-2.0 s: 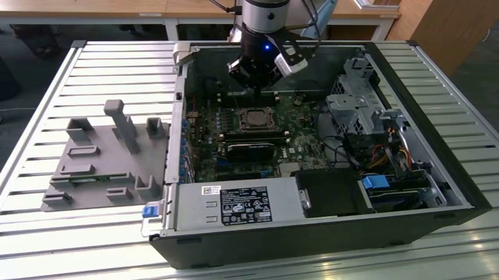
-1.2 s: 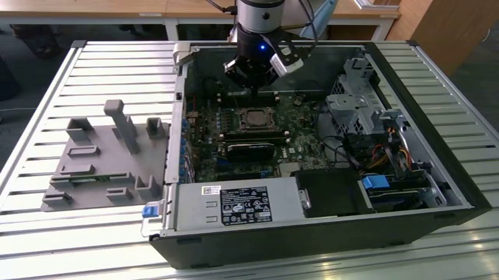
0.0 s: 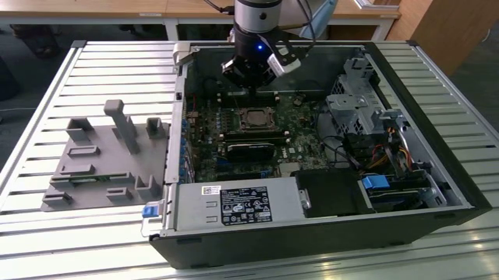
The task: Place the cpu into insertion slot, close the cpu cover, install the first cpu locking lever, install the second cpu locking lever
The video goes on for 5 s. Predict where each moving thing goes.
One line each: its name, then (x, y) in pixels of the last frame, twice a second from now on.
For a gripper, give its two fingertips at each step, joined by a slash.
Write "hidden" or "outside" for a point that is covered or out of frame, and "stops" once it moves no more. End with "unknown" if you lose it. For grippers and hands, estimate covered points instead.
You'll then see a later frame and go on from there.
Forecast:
gripper: (252, 100)/(251, 100) (251, 100)/(250, 100) (249, 100)/(248, 100) (248, 100)/(247, 100) (246, 100)/(245, 100) (241, 100)/(240, 100) (238, 100)/(237, 100) (236, 99)/(235, 99) (234, 99)/(233, 99) stops

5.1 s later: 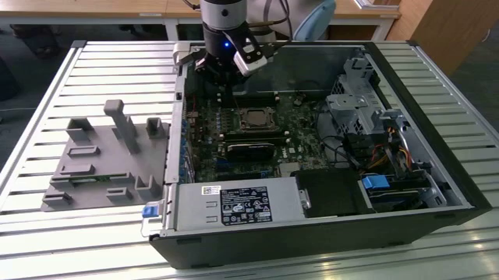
metal cpu locking lever: (236, 101) (236, 101) (236, 101) (236, 101) (237, 101) (238, 100) (239, 100) (241, 100) (244, 100) (247, 101) (250, 102)
gripper: (230, 98)/(229, 98) (229, 97)/(228, 97) (228, 96)/(227, 96) (228, 95)/(227, 95) (228, 94)/(227, 94) (229, 94)/(228, 94) (234, 94)/(233, 94) (239, 94)/(238, 94) (244, 94)/(243, 94) (250, 95)/(249, 95) (249, 93)/(248, 93)

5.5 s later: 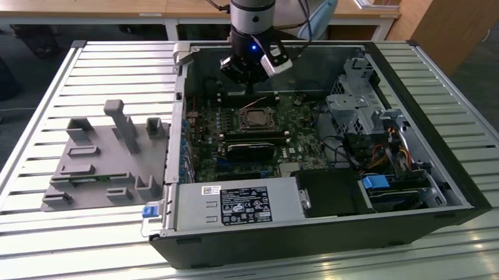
gripper: (250, 94)/(249, 94) (254, 96)/(253, 96) (256, 97)/(255, 97) (257, 98)/(256, 98) (257, 99)/(256, 99) (258, 99)/(257, 99) (259, 99)/(258, 99) (260, 100)/(259, 100) stops

